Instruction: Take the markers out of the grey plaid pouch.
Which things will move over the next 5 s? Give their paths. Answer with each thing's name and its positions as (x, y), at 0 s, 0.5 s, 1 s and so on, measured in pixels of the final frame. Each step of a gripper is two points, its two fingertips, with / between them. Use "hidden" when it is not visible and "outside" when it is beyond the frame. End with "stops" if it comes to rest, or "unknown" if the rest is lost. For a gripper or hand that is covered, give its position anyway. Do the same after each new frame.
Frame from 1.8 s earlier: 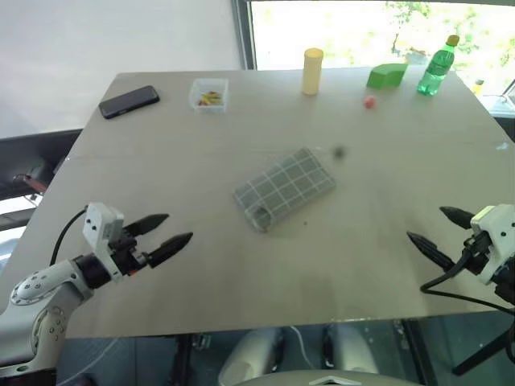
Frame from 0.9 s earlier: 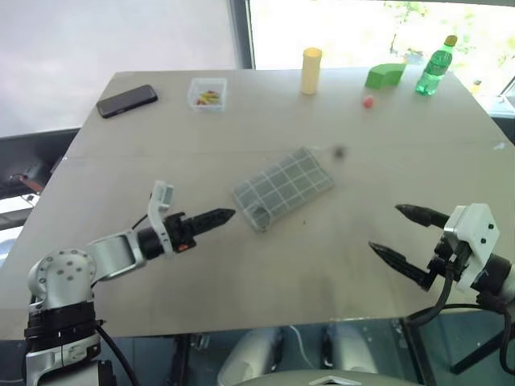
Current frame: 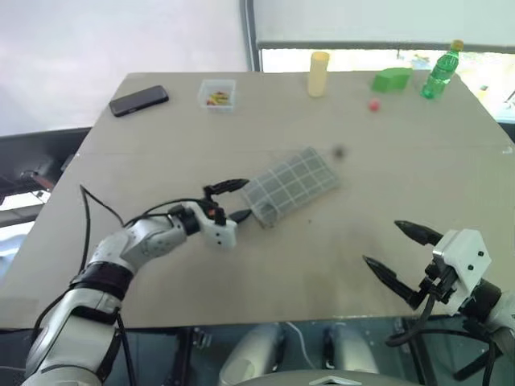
grey plaid pouch: (290, 186) (295, 185) (295, 184) (295, 182) (296, 178) (297, 172) (298, 170) stops
left gripper: (249, 181)/(253, 211) (259, 186)/(260, 216) (263, 184)/(263, 215) (266, 184)/(265, 211) (267, 186)/(266, 201) (267, 184)/(266, 191) (273, 176)/(269, 183) (276, 170)/(271, 179) (266, 169)/(263, 177) (258, 167)/(256, 173) (253, 161)/(252, 166)
right gripper: (394, 222)/(362, 256) (394, 222)/(361, 256) (386, 218)/(355, 257) (379, 210)/(348, 252) (381, 206)/(349, 241) (372, 199)/(338, 227) (330, 186)/(312, 204) (300, 181)/(294, 189) (324, 171)/(321, 175) (361, 164)/(359, 168) (365, 196)/(362, 199)

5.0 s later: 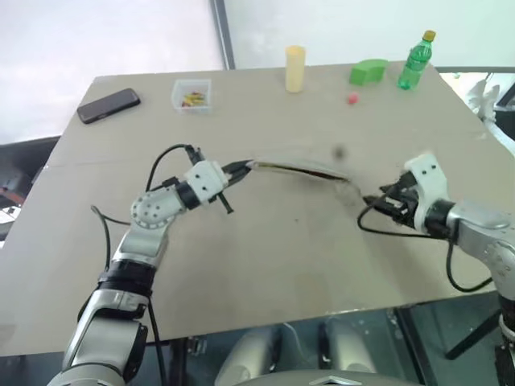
grey plaid pouch: (299, 166) (297, 166) (295, 170) (293, 169) (292, 167) (290, 167) (288, 159) (296, 164) (299, 164) (297, 165) (292, 166)
black marker with red cap: hidden hidden hidden hidden hidden (295, 165) (358, 154) (393, 180) (401, 197) hidden (392, 197)
green highlighter marker: hidden hidden hidden hidden hidden (285, 168) (291, 162) (297, 162) (298, 161) (296, 162) hidden
left gripper: (253, 161)/(252, 166) (252, 161)/(251, 167) (255, 166)/(253, 173) (253, 170)/(252, 176) (250, 169)/(250, 174) (248, 167)/(248, 172) (247, 164)/(248, 167) (254, 166)/(255, 170) (255, 164)/(257, 169) (257, 162)/(259, 168) (263, 161)/(264, 168)
right gripper: (365, 196)/(362, 199) (324, 179)/(322, 182) (294, 174)/(292, 177) (280, 167)/(271, 173) (282, 164)/(275, 171) (288, 162)/(284, 169) (356, 157)/(351, 162) (392, 179)/(383, 185) (376, 157)/(357, 172) (319, 157)/(307, 166) (285, 162)/(279, 168)

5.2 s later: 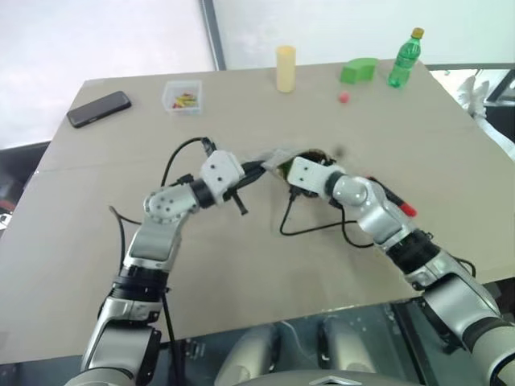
grey plaid pouch: (288, 166) (277, 160) (286, 162) (296, 163) (293, 165) (286, 161) (294, 160) (299, 154) (291, 155) (283, 157) (273, 161)
black marker with red cap: (392, 197) (389, 196) hidden hidden hidden (379, 192) hidden hidden hidden (375, 191) hidden
green highlighter marker: hidden hidden hidden (295, 166) hidden hidden hidden (301, 155) hidden hidden hidden
left gripper: (266, 162)/(266, 168) (268, 170)/(267, 178) (265, 166)/(265, 174) (262, 163)/(262, 170) (274, 168)/(274, 175) (278, 171)/(278, 180) (263, 162)/(264, 170) (259, 158)/(261, 163) (263, 164)/(264, 171) (267, 171)/(268, 179) (259, 184)/(260, 193)
right gripper: (278, 161)/(272, 168) (266, 157)/(260, 166) (275, 157)/(269, 166) (283, 158)/(278, 165) (279, 160)/(273, 168) (274, 152)/(267, 163) (294, 150)/(286, 161) (307, 151)/(301, 161) (291, 151)/(284, 161) (274, 150)/(267, 162) (268, 153)/(261, 166)

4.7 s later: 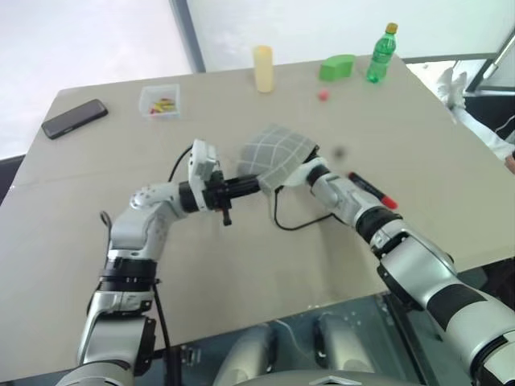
grey plaid pouch: (277, 156) (271, 165) (280, 169) (305, 169) (306, 175) (287, 171) (276, 179) (270, 180) (270, 179) (294, 170) (315, 145)
left gripper: (263, 176)/(264, 186) (257, 189)/(257, 198) (258, 188)/(259, 196) (269, 172)/(272, 179) (271, 178)/(274, 186) (267, 184)/(270, 193) (264, 197)/(266, 205) (261, 203)/(263, 211) (262, 201)/(264, 209) (265, 176)/(268, 183) (285, 148)/(286, 155)
right gripper: (270, 150)/(262, 162) (267, 155)/(260, 168) (281, 158)/(274, 171) (312, 160)/(303, 170) (301, 164)/(294, 173) (279, 163)/(273, 173) (272, 165)/(265, 176) (264, 170)/(258, 182) (264, 170)/(259, 183) (293, 162)/(289, 171) (318, 138)/(311, 145)

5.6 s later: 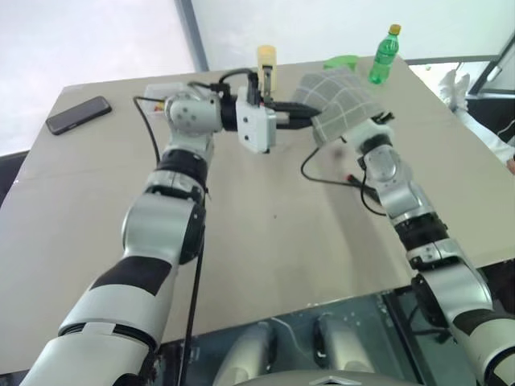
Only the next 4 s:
grey plaid pouch: (337, 103) (340, 78) (307, 101) (284, 117) (280, 129) (282, 139) (288, 153) (296, 173) (300, 191)
black marker with red cap: (369, 192) (369, 192) hidden (374, 183) (378, 187) (381, 191) (382, 194) (384, 196) (388, 199)
green highlighter marker: hidden hidden (323, 170) (316, 182) (314, 189) (315, 189) (342, 190) (387, 192) (423, 195)
left gripper: (321, 111)/(318, 121) (314, 97)/(310, 106) (294, 100)/(291, 108) (269, 101)/(269, 108) (249, 118)/(249, 123) (242, 132)/(244, 137) (247, 148)/(250, 158) (255, 171)/(259, 188) (253, 187)/(265, 216)
right gripper: (343, 94)/(331, 102) (348, 67)/(332, 77) (346, 105)/(328, 117) (348, 151)/(332, 164) (338, 177)/(325, 190) (327, 189)/(319, 197) (352, 191)/(343, 199) (398, 191)/(383, 203) (435, 184)/(407, 200)

